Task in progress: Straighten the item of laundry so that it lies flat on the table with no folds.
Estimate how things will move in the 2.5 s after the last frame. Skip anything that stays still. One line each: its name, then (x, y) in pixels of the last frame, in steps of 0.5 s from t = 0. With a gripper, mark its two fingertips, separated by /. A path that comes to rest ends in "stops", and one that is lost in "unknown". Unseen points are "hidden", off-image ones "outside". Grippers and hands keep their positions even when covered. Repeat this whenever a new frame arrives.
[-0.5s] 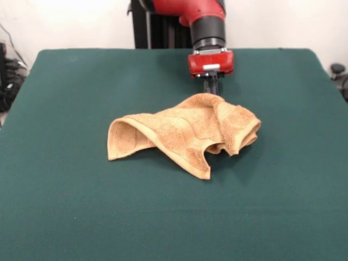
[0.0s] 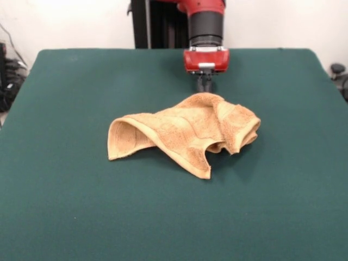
gripper: (206, 100)/(206, 100) (197, 93)/(197, 93) (193, 82)/(193, 82) (209, 53)/(209, 53) (227, 27)/(227, 27) (231, 24)/(231, 24)

